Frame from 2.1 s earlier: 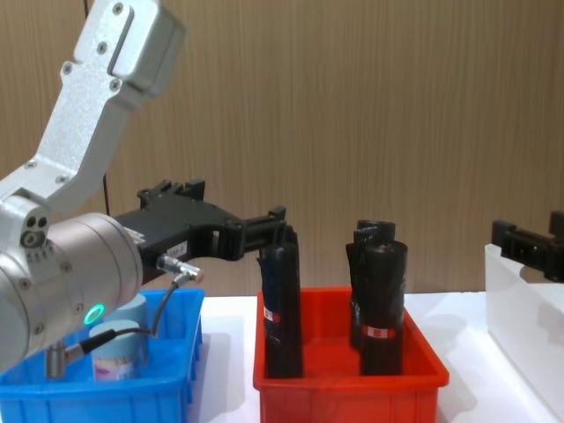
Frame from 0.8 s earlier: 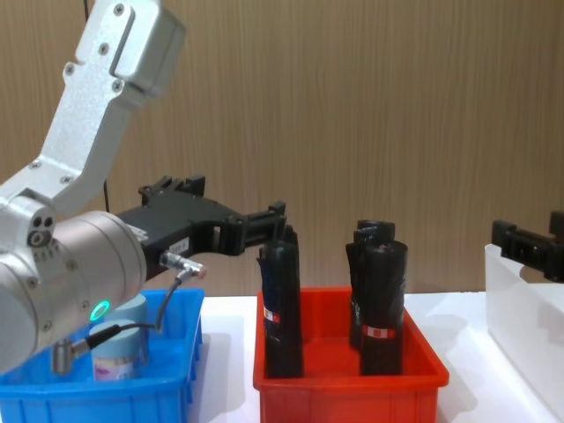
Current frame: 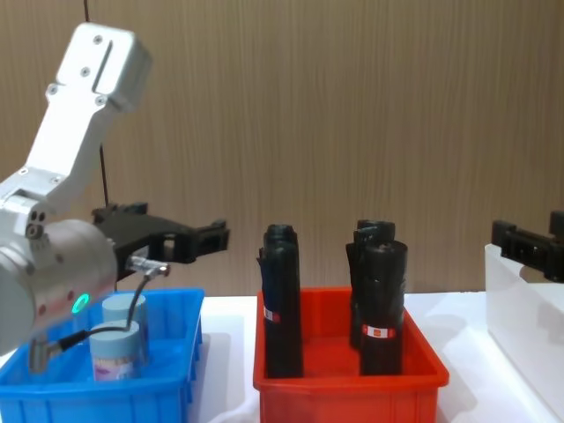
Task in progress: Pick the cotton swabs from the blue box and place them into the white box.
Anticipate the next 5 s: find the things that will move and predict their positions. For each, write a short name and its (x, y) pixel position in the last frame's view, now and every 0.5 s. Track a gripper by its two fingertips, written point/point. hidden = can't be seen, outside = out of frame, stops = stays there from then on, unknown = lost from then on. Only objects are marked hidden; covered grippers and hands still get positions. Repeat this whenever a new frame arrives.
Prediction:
cotton swab jar with blue lid: (116, 360) (116, 360) (116, 360) (116, 360) (116, 360) (116, 360) (118, 358) (120, 354) (129, 317) (169, 244) (241, 204)
left gripper: (142, 212)/(223, 234) (103, 249)/(186, 258) (88, 278)/(170, 283) (74, 298)/(155, 302) (69, 309)/(147, 314) (75, 316)/(148, 323) (84, 319)/(148, 325) (95, 320)/(147, 325) (109, 281)/(158, 289) (149, 207)/(198, 217) (223, 164)/(267, 171)

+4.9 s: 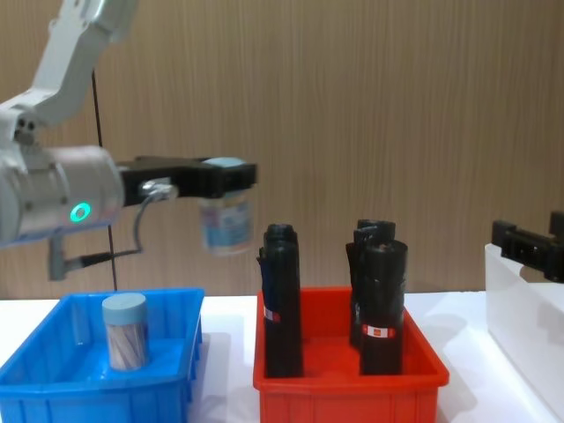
cotton swab jar with blue lid: (226, 206) (301, 195) (352, 193) (368, 192) (373, 192) stops
left gripper: (207, 167)/(252, 174) (287, 156)/(329, 158) (337, 150)/(382, 153) (353, 148)/(398, 152) (358, 147)/(403, 151) stops
right gripper: (498, 233)/(555, 222) (498, 233)/(555, 222) (498, 233)/(555, 222) (490, 236)/(547, 225) (444, 254)/(495, 234) (422, 248)/(477, 225) (399, 242)/(459, 216) (377, 236)/(441, 207) (369, 236)/(431, 209) (362, 234)/(418, 210) (357, 229)/(401, 210)

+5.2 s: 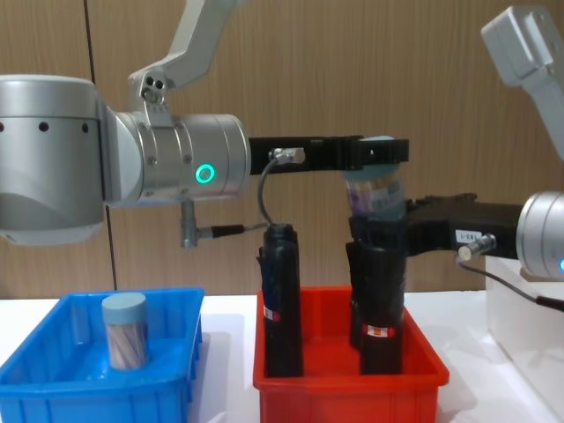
cotton swab jar with blue lid: (375, 189) (372, 185) (375, 187) (416, 199) (489, 210) (543, 215) hidden hidden hidden hidden hidden
left gripper: (359, 147)/(405, 151) (358, 147)/(413, 152) (358, 147)/(414, 152) (358, 147)/(414, 152) (358, 147)/(414, 152) (358, 147)/(414, 152) (358, 147)/(414, 152) (358, 147)/(414, 152) (357, 149)/(413, 153) (339, 159)/(397, 166) (279, 182)/(350, 200)
right gripper: (355, 227)/(394, 210) (350, 224)/(388, 207) (352, 226)/(391, 209) (391, 236)/(431, 221) (467, 242)/(502, 231) (532, 243)/(546, 234) outside outside outside outside (537, 241)/(562, 232)

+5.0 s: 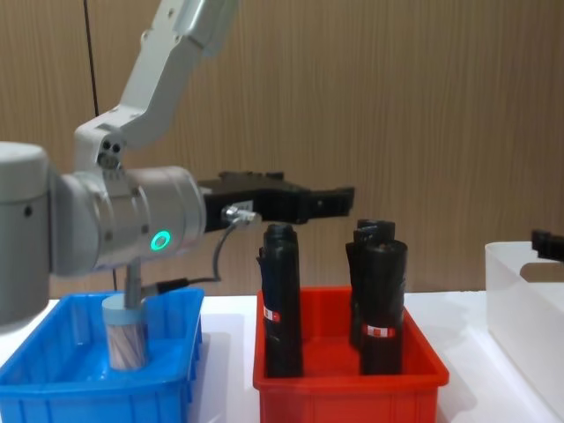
left gripper: (279, 182)/(350, 200) (237, 188)/(313, 213) (200, 190)/(282, 219) stops
right gripper: (537, 241)/(562, 232) (510, 239)/(562, 230) (486, 236)/(562, 228) (486, 236)/(562, 228) (486, 236)/(562, 228) (480, 243)/(556, 232) (465, 259)/(538, 239) (444, 261)/(508, 241) (418, 262)/(475, 242) (390, 267)/(442, 248) (374, 266)/(422, 249)

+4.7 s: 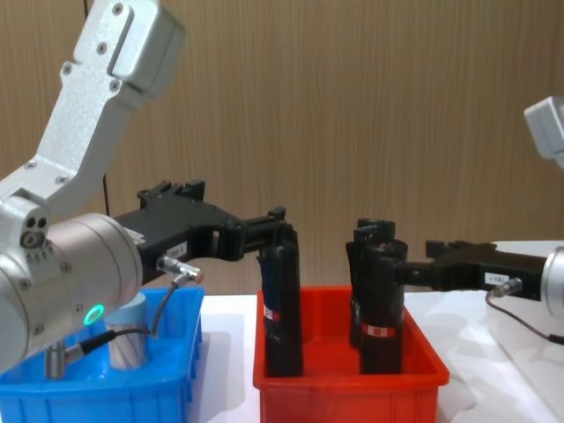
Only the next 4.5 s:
black garbage bag roll: (382, 312) (382, 312) (382, 312) (384, 285) (387, 258) (389, 232) (451, 168) (528, 142) hidden hidden
right gripper: (381, 268)/(431, 250) (370, 265)/(417, 248) (360, 263)/(398, 249) (365, 238)/(402, 224) (370, 212)/(405, 200) (375, 186)/(409, 175) (433, 120)/(470, 111) (507, 93)/(544, 85) outside outside

